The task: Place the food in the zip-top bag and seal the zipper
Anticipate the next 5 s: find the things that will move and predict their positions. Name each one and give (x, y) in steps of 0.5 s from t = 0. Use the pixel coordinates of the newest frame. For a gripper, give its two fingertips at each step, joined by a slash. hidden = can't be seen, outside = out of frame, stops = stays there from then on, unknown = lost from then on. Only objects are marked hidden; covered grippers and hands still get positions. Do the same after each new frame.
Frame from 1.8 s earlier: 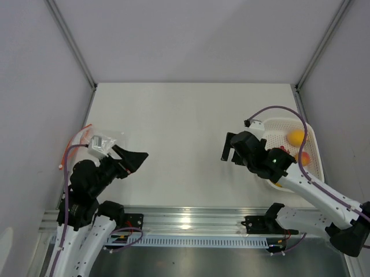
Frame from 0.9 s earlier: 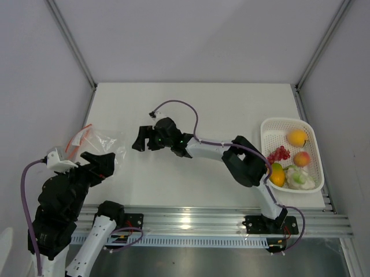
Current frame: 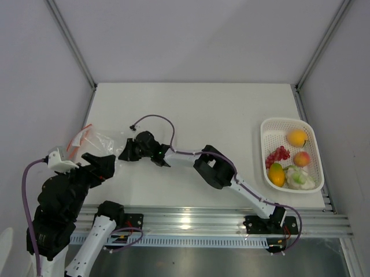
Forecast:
clear zip-top bag with orange zipper: (97, 149) (134, 145) (187, 144) (192, 157) (192, 158) (192, 158) (192, 158) (191, 145) (189, 141) stops
robot's left gripper: (95, 163)/(113, 154) (95, 161)/(114, 154) (130, 162)/(143, 157) (145, 158)/(156, 153) (146, 157)/(157, 152) (155, 172)/(163, 168) (169, 182)/(178, 179) (196, 183)/(205, 183) (160, 151)/(176, 148) (152, 139)/(169, 135) (160, 132)/(175, 129)
robot's right gripper: (120, 158)/(120, 158) (153, 153)/(153, 153) (200, 148)/(200, 148) (199, 186)/(208, 183) (203, 150)/(217, 151) (197, 156)/(212, 156) (213, 174)/(228, 176) (211, 137)/(226, 140) (214, 132)/(229, 134) (224, 153)/(239, 154) (228, 161)/(242, 162)

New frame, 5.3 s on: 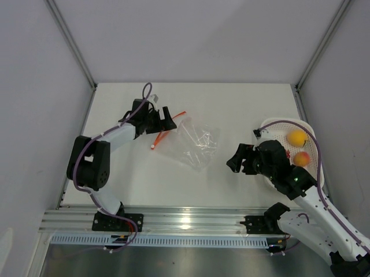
clear zip-top bag with orange zipper: (189, 141) (189, 141) (194, 143) (205, 143) (213, 148) (217, 157) (215, 164) (215, 166) (215, 169) (215, 192) (213, 188)
robot's left gripper: (161, 130)/(176, 127) (161, 126)/(176, 123) (167, 137)/(180, 133) (179, 143)/(180, 142) (190, 149)/(190, 149) (199, 160)/(199, 160) (197, 166)/(197, 166) (199, 168)/(199, 168) stops
robot's right gripper: (227, 163)/(242, 163) (227, 164)/(241, 164) (226, 165)/(240, 165) (226, 166)/(240, 166) (219, 171)/(232, 171) (211, 156)/(225, 156) (200, 149)/(215, 149) (194, 155)/(210, 154) (195, 161)/(207, 160) (198, 162)/(201, 162) (198, 161)/(210, 161)

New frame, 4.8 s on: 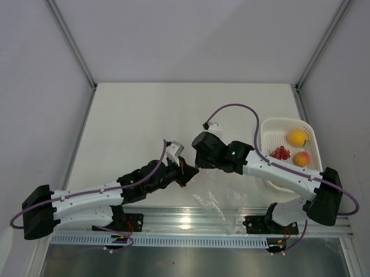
clear zip-top bag with orange zipper: (215, 192) (210, 184) (204, 180) (191, 155) (185, 143) (190, 149) (194, 153) (198, 160) (200, 163) (197, 162) (195, 163)
robot's left gripper: (198, 170)/(198, 170) (195, 165)/(195, 165) (192, 169)/(192, 169) (183, 149)/(183, 149) (184, 146)/(184, 146) (189, 151)/(189, 151) (190, 151)/(191, 154) (174, 142)/(191, 161) (187, 146)/(205, 159) (190, 157)/(192, 158) (189, 154)/(189, 154)
robot's right gripper: (196, 161)/(203, 161) (209, 150)/(223, 151) (204, 149)/(217, 147) (204, 143)/(218, 144) (196, 127)/(210, 131) (191, 131)/(206, 135) (200, 148)/(206, 150) (206, 147)/(206, 147) (205, 152)/(205, 152) (207, 150)/(207, 150) (211, 157)/(221, 157)

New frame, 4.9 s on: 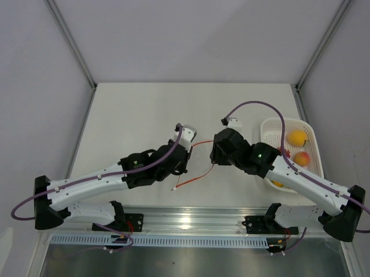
clear zip-top bag with orange zipper: (195, 163) (189, 156) (192, 155) (195, 158) (195, 161) (193, 163) stops
robot's left gripper: (189, 155)/(189, 155) (184, 151)/(184, 151) (186, 147)/(186, 147) (189, 150)/(189, 150) (190, 154)/(190, 154) (189, 157)/(189, 157) stops
robot's right gripper: (211, 155)/(218, 156) (229, 149)/(250, 155) (263, 137)/(280, 151) (284, 143)/(299, 159) (290, 154)/(303, 174) (297, 162)/(306, 185) (302, 174)/(308, 196) (298, 165)/(306, 185) (295, 168)/(302, 187) stops

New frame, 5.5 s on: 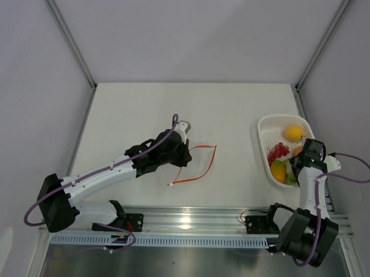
clear zip-top bag with orange zipper: (194, 164) (195, 164) (196, 165) (202, 160) (205, 159) (207, 159) (207, 161) (205, 165) (204, 162) (203, 160) (202, 157)
white cauliflower with green leaves: (297, 173) (296, 170) (295, 161) (268, 147) (235, 152) (213, 160) (209, 163) (200, 167) (200, 166) (199, 164) (199, 162)
robot's left gripper: (191, 158)/(191, 158) (191, 158)/(191, 158) (192, 159)/(192, 159) (198, 154)/(198, 154) (204, 154)/(204, 154) (205, 152)/(205, 152) (206, 153)/(206, 153) (206, 157)/(206, 157) (203, 154)/(203, 154) (201, 152)/(201, 152) (199, 149)/(199, 149)
robot's right gripper: (295, 166)/(301, 181) (293, 168)/(293, 168) (294, 158)/(294, 158) (272, 144)/(272, 144) (229, 153)/(229, 153) (213, 155)/(213, 155) (208, 161)/(208, 161) (201, 161)/(217, 159) (228, 142)/(246, 145) (256, 136)/(273, 145) (266, 137)/(282, 148)

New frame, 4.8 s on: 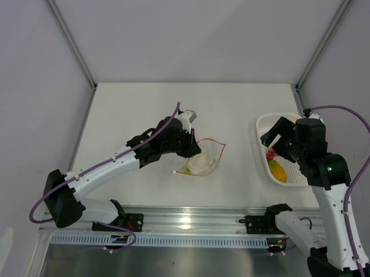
bunch of red grapes: (276, 151) (276, 151) (276, 151) (276, 151) (276, 151) (276, 151) (277, 151) (281, 140) (251, 134) (228, 137) (212, 143)
orange-green mango: (277, 171) (277, 171) (277, 171) (277, 171) (277, 171) (279, 172) (285, 172) stops
robot's right gripper: (262, 137)/(279, 147) (280, 143)/(295, 158) (286, 150)/(297, 165) (279, 149)/(290, 163) (272, 148)/(284, 161) (270, 151)/(281, 162) (276, 154)/(277, 155) (281, 141)/(282, 142) (252, 132)/(253, 133) (215, 139)/(216, 140) (203, 143)/(204, 143)

